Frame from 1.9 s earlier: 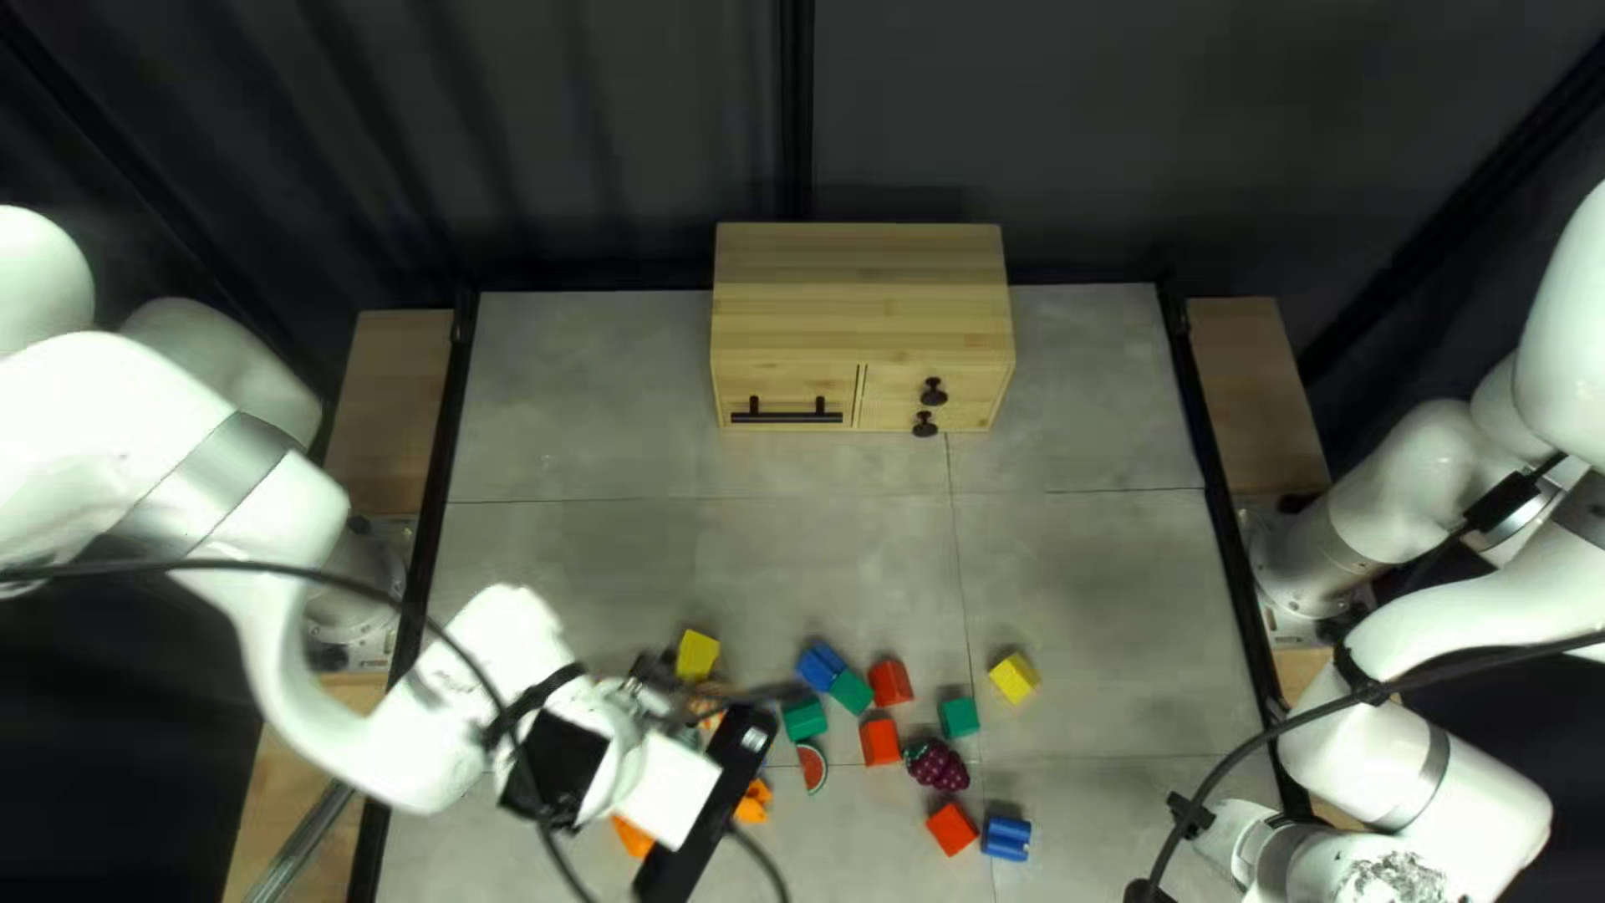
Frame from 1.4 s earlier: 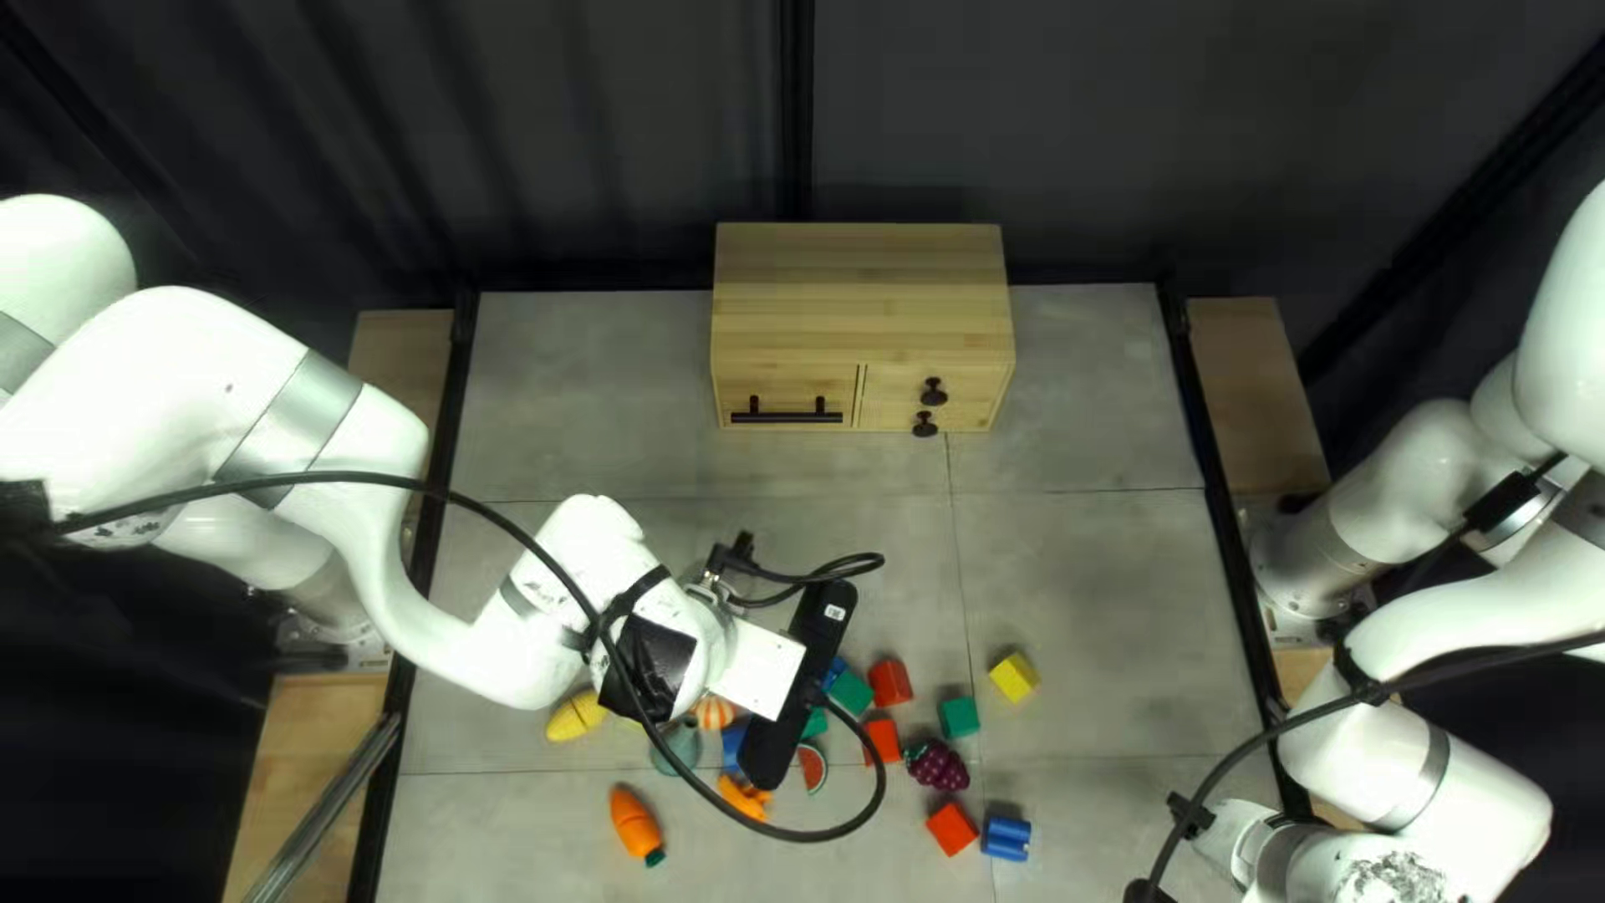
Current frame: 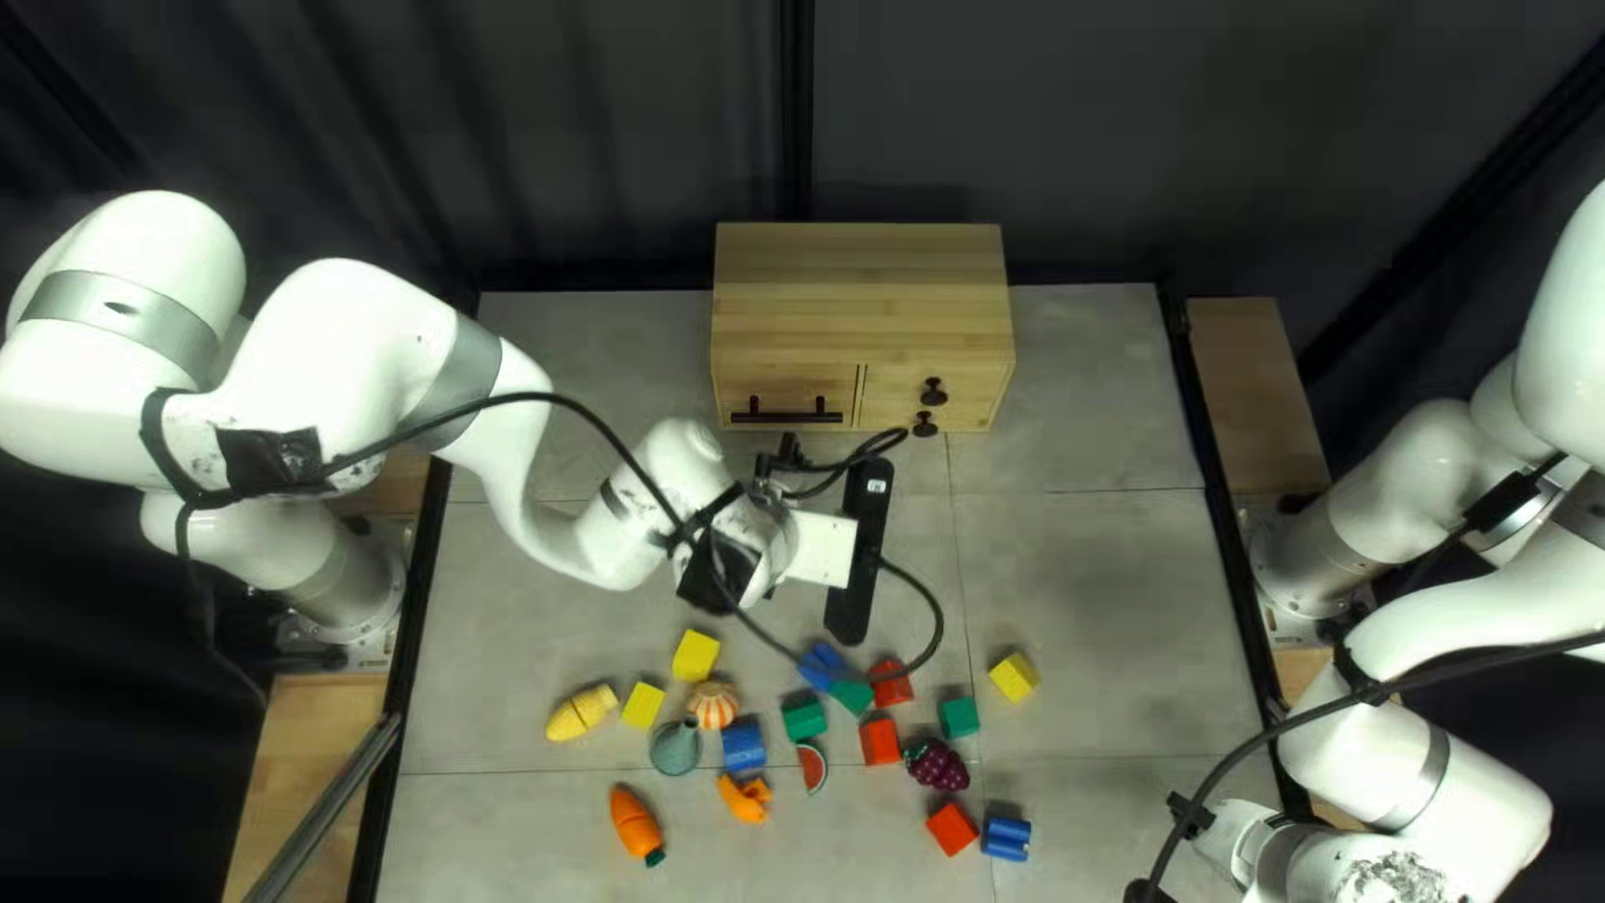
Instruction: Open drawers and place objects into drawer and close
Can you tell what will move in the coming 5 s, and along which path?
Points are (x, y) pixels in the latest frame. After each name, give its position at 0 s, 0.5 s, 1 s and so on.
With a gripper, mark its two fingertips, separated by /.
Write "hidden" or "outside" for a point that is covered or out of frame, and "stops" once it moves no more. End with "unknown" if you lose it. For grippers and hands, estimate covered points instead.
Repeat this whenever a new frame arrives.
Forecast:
left gripper: (785, 552)/(798, 469) (791, 508)/(798, 436) (793, 487)/(795, 422) (794, 474)/(794, 413) (797, 469)/(796, 410) (795, 447)/(793, 406) (795, 428)/(794, 410) (794, 428)/(794, 415) (793, 442)/(793, 429) (795, 478)/(795, 454) (794, 524)/(794, 450)

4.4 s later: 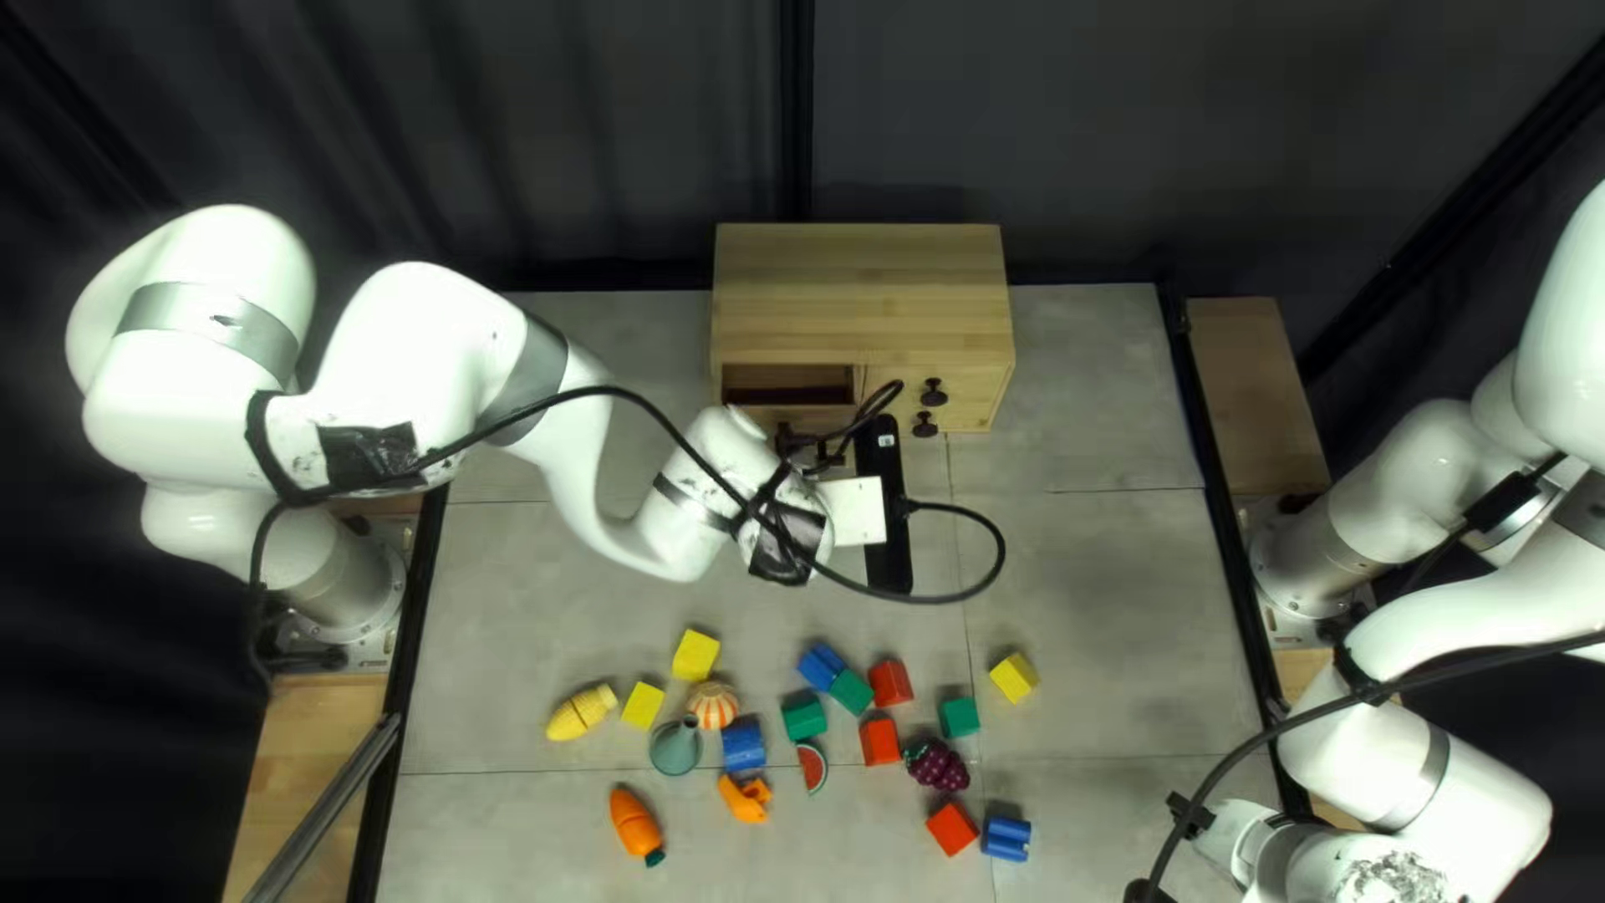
left gripper: (795, 467)/(795, 454) (795, 520)/(795, 451) (790, 532)/(791, 445) (792, 524)/(791, 434) (800, 508)/(793, 423) (807, 492)/(795, 412) (801, 495)/(791, 415) (795, 499)/(788, 419) (787, 506)/(783, 425) (777, 526)/(775, 442) (781, 537)/(777, 453)

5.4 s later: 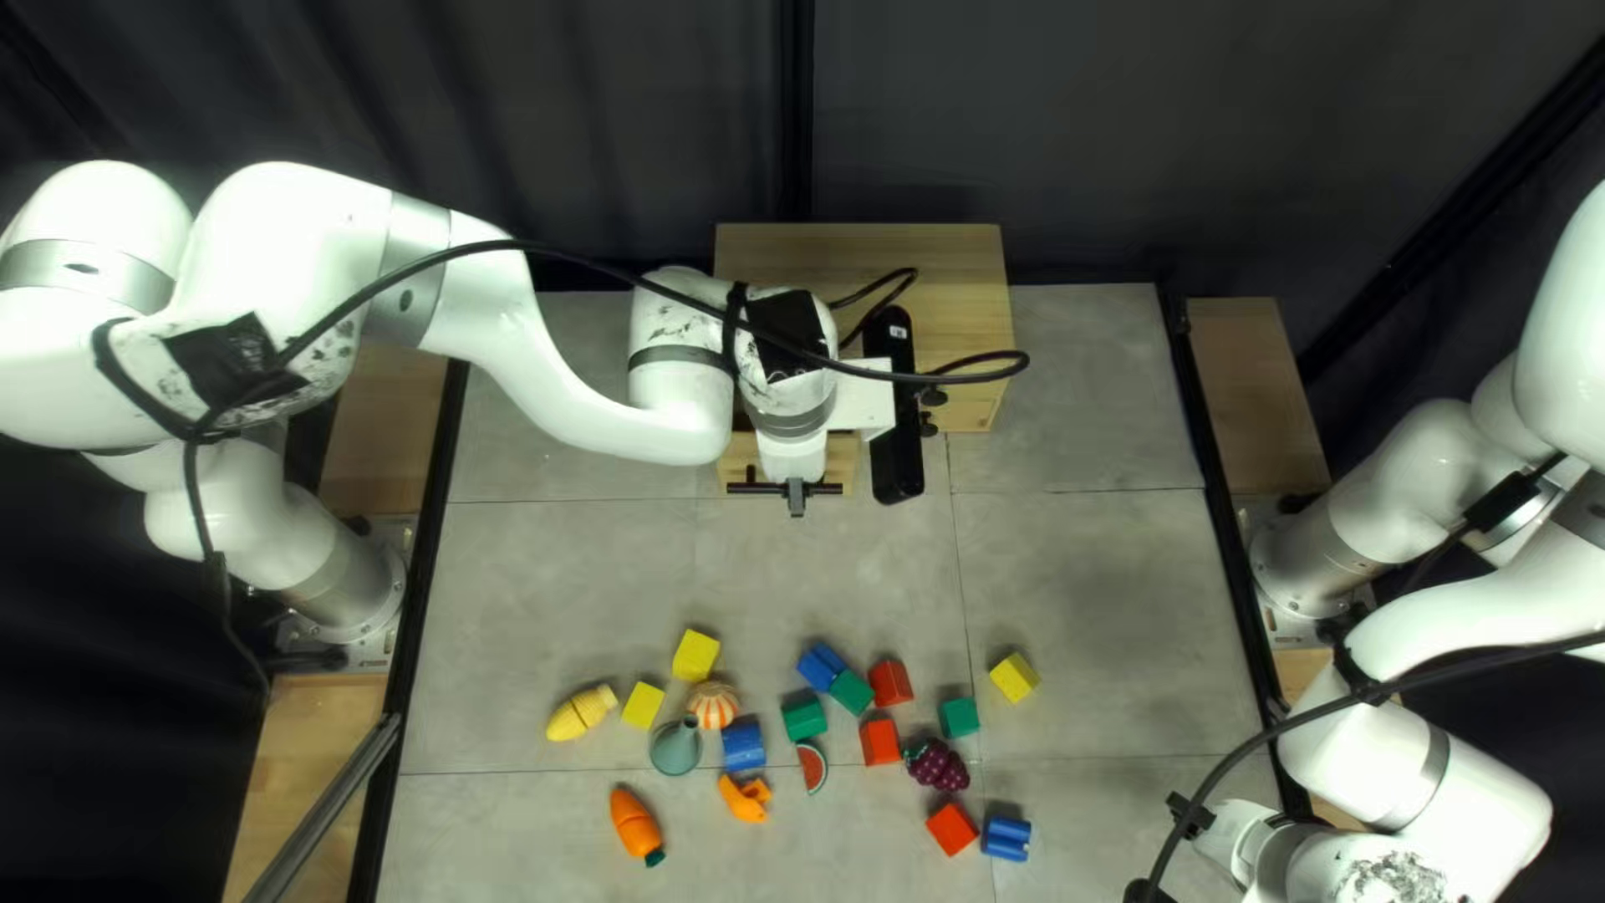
left gripper: (798, 514)/(785, 434) (793, 520)/(783, 439) (788, 526)/(780, 444) (783, 532)/(778, 449) (778, 541)/(776, 458) (776, 549)/(776, 466) (781, 557)/(779, 473) (785, 564)/(781, 479) (789, 570)/(784, 484) (792, 574)/(787, 489) (793, 588)/(787, 501)

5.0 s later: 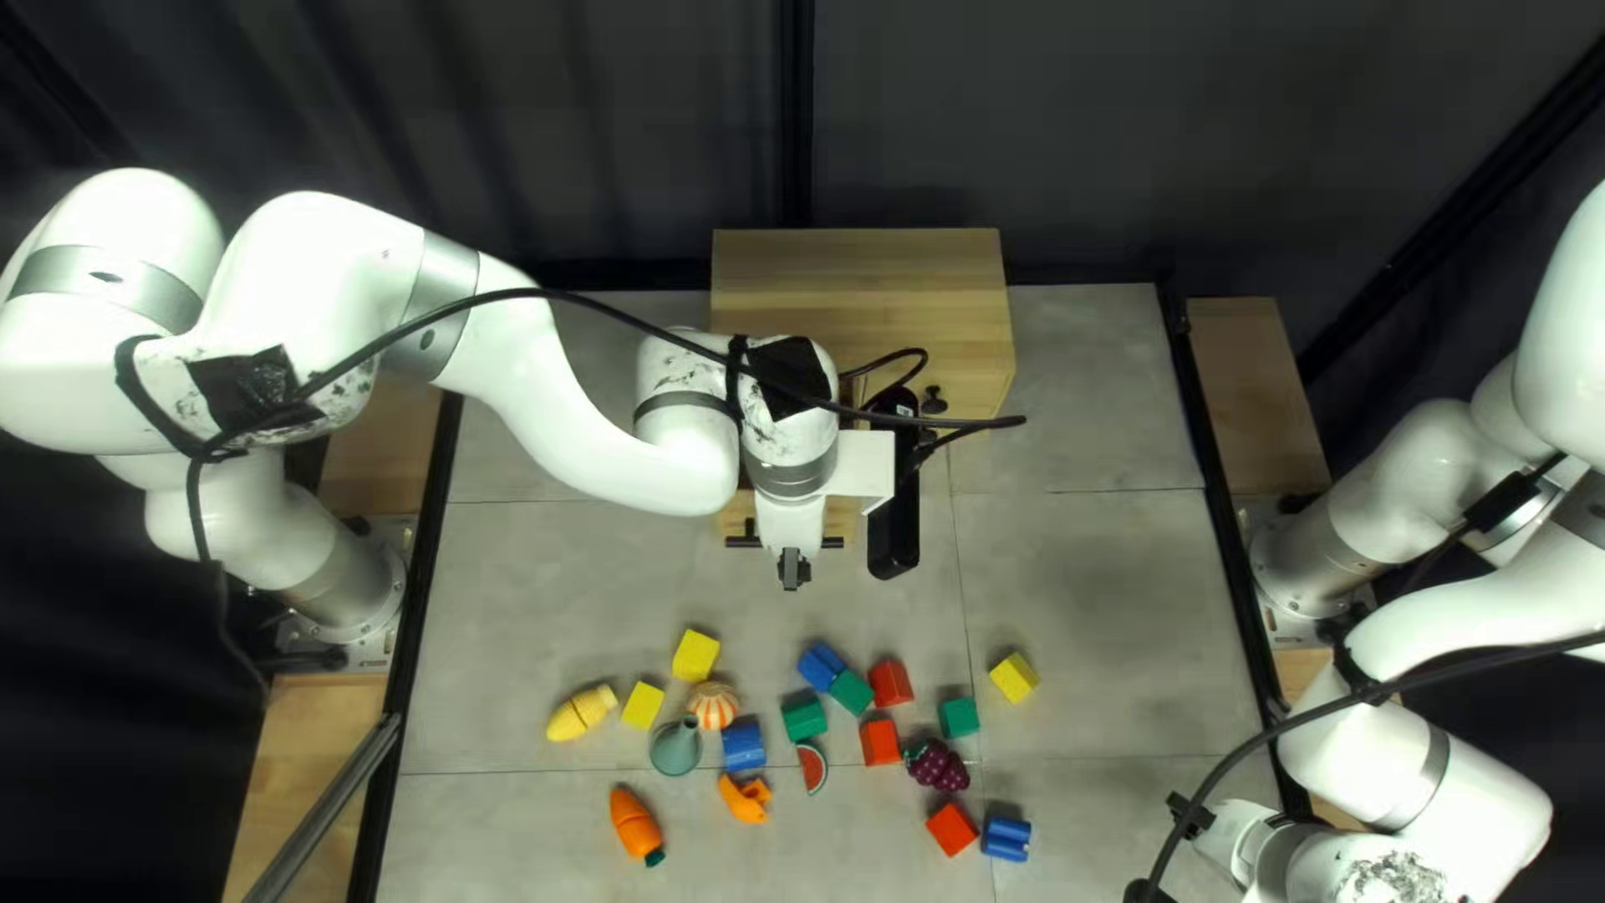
left gripper: (793, 589)/(787, 502) (792, 598)/(787, 510) (777, 621)/(777, 529) (763, 645)/(767, 548) (698, 717)/(713, 615) (620, 801)/(648, 694) (599, 806)/(603, 703) (592, 786)/(575, 688) (599, 750)/(584, 697) (662, 612)/(650, 558) (650, 664)/(654, 592)

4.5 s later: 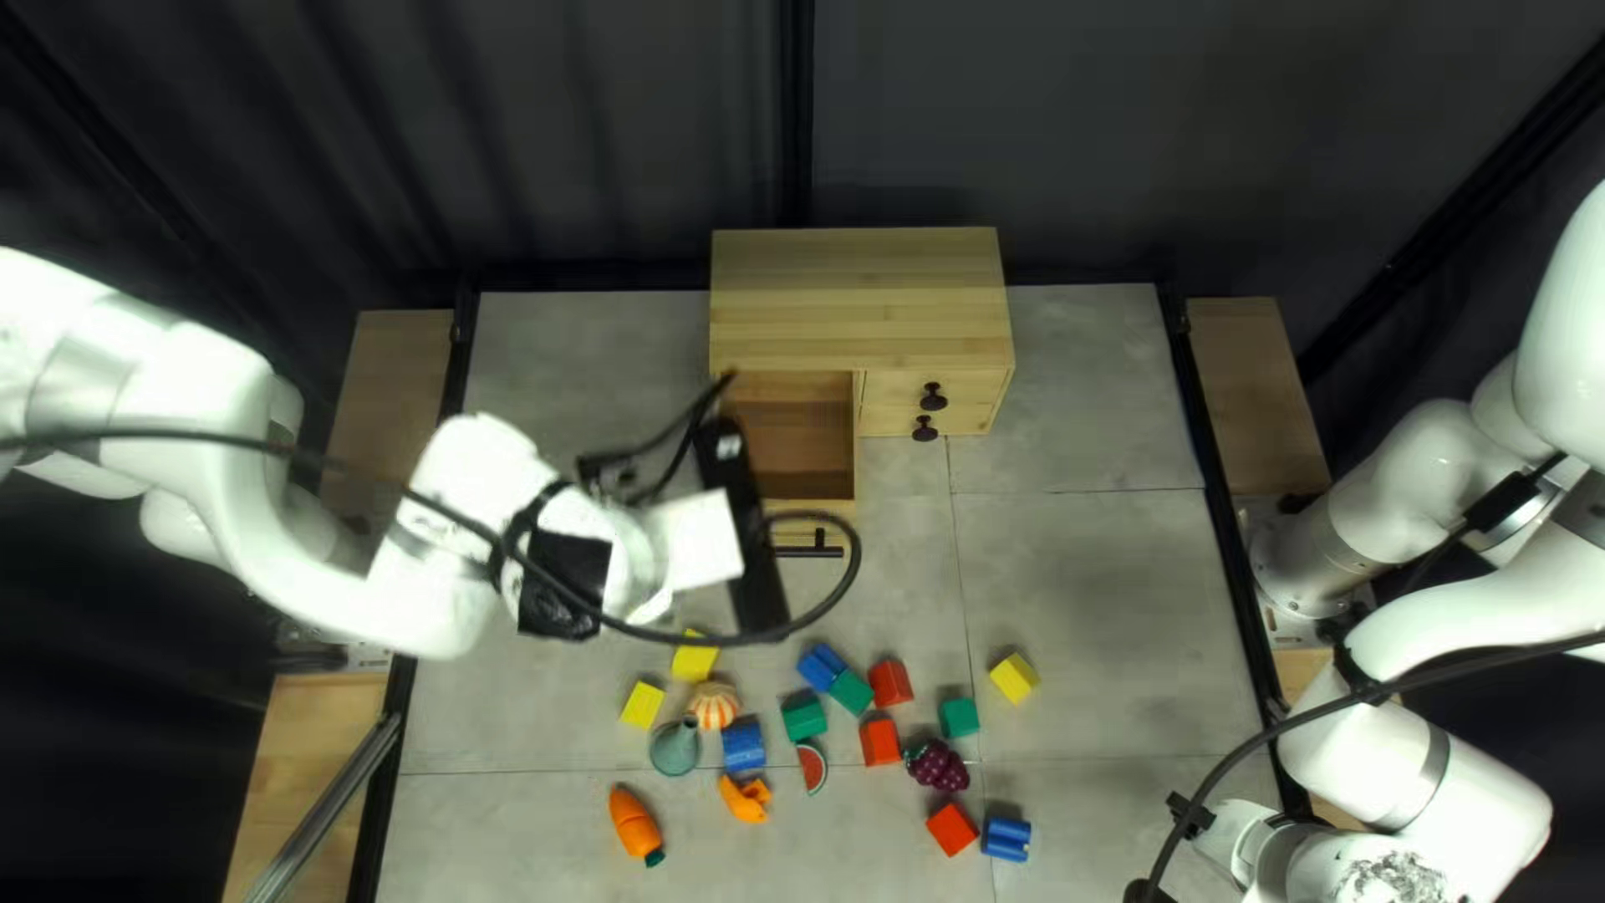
yellow toy lemon: hidden hidden hidden (783, 441) (784, 438) (782, 441) (782, 439) (785, 441) (800, 451) hidden (820, 474)
left gripper: (662, 610)/(650, 557) (650, 662)/(654, 591) (639, 715)/(658, 625) (614, 767)/(655, 664) (593, 783)/(649, 683) (611, 764)/(660, 677) (628, 717)/(652, 672) (651, 621)/(665, 576) (747, 451)/(740, 409) (735, 591)/(718, 496) (607, 778)/(667, 680)

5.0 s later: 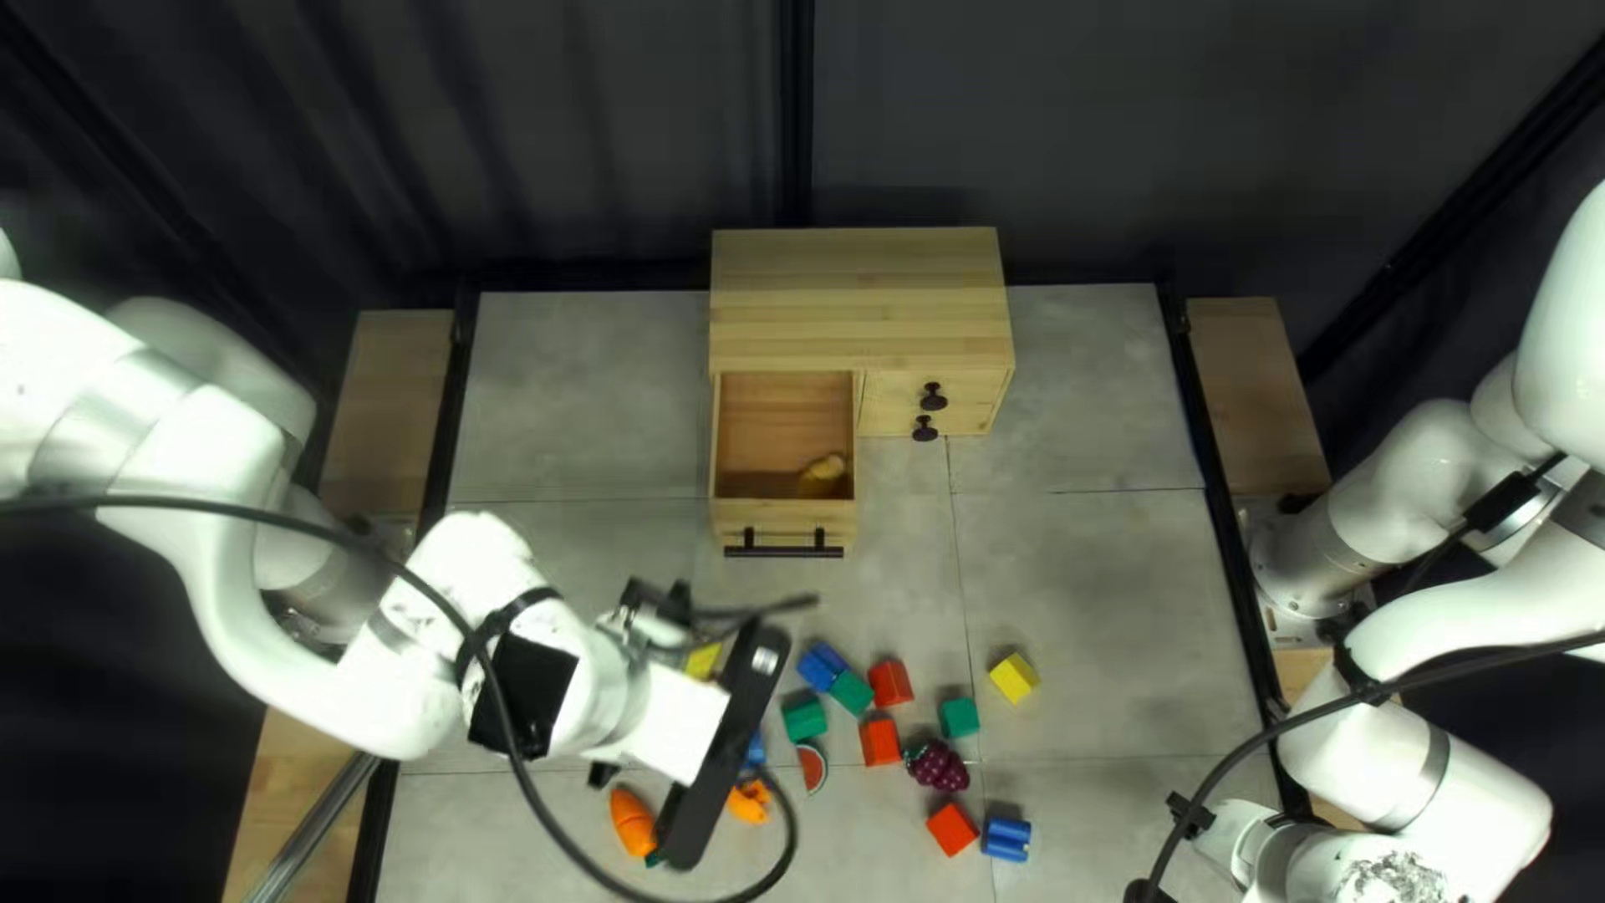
left gripper: (607, 778)/(667, 680) (607, 801)/(686, 722) (657, 810)/(670, 705) (693, 798)/(653, 705) (702, 795)/(647, 707) (702, 792)/(645, 706) (695, 778)/(653, 717) (710, 715)/(680, 670) (745, 622)/(715, 580) (780, 530)/(750, 489) (783, 540)/(733, 462)

